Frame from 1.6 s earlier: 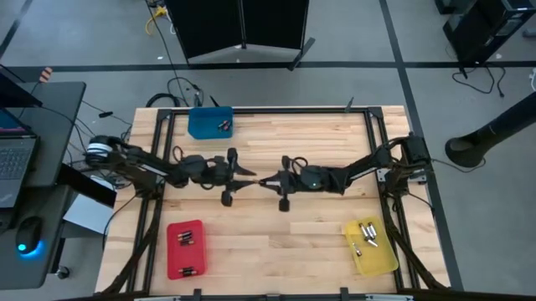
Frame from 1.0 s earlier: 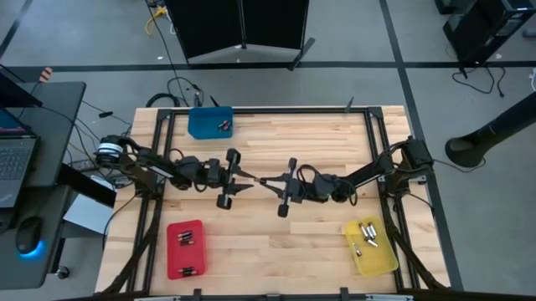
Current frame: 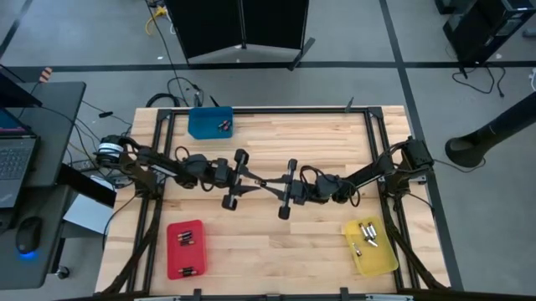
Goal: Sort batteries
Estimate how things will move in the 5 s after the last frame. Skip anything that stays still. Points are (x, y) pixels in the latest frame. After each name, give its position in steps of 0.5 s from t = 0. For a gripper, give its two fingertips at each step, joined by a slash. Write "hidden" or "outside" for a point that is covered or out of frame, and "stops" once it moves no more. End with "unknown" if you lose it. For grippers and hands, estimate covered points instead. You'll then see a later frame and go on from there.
robot's left gripper: (262, 180)/(260, 188) (265, 184)/(264, 188) (261, 186)/(260, 189) (244, 196)/(243, 199) (205, 230)/(205, 234) (187, 249)/(188, 252) (186, 249)/(186, 252) (186, 249)/(187, 252) (186, 249)/(187, 252) (187, 244)/(189, 249) (186, 242)/(187, 248)
robot's right gripper: (261, 185)/(261, 181) (261, 185)/(261, 182) (260, 184)/(263, 172) (264, 173)/(266, 167) (265, 170)/(265, 169) stops

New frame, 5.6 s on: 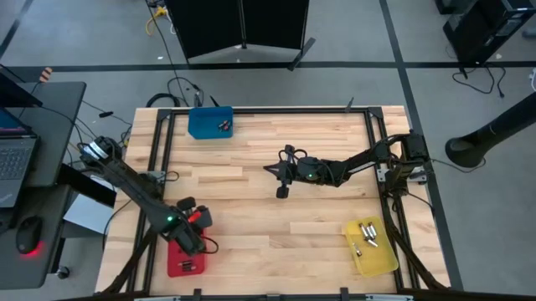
robot's left gripper: (202, 227)/(202, 227) (203, 230)/(204, 231) (210, 224)/(211, 224) (227, 208)/(227, 208) (237, 186)/(237, 186) (236, 173)/(236, 173) (229, 164)/(229, 164) (220, 166)/(220, 166) (208, 162)/(208, 162) (208, 161)/(208, 162) (207, 154)/(207, 154)
robot's right gripper: (264, 168)/(264, 167) (264, 168)/(264, 167) (264, 171)/(264, 170) (262, 177)/(262, 176) (267, 176)/(267, 176) (290, 171)/(290, 171) (308, 166)/(308, 166) (317, 165)/(317, 165) (325, 164)/(325, 163) (330, 163)/(330, 163) (333, 157)/(333, 157)

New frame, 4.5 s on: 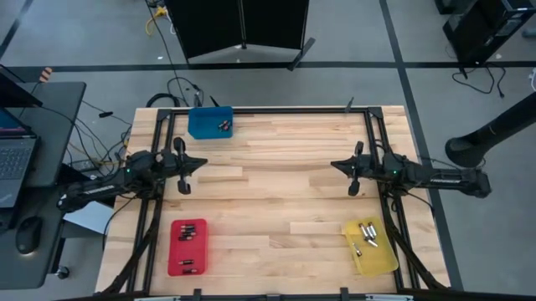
robot's left gripper: (208, 161)/(208, 162) (207, 154)/(207, 154) (206, 151)/(206, 151) (206, 149)/(206, 150) (203, 144)/(203, 145) stops
robot's right gripper: (330, 163)/(330, 163) (333, 157)/(333, 157) (334, 150)/(335, 150) (338, 143)/(338, 143) stops

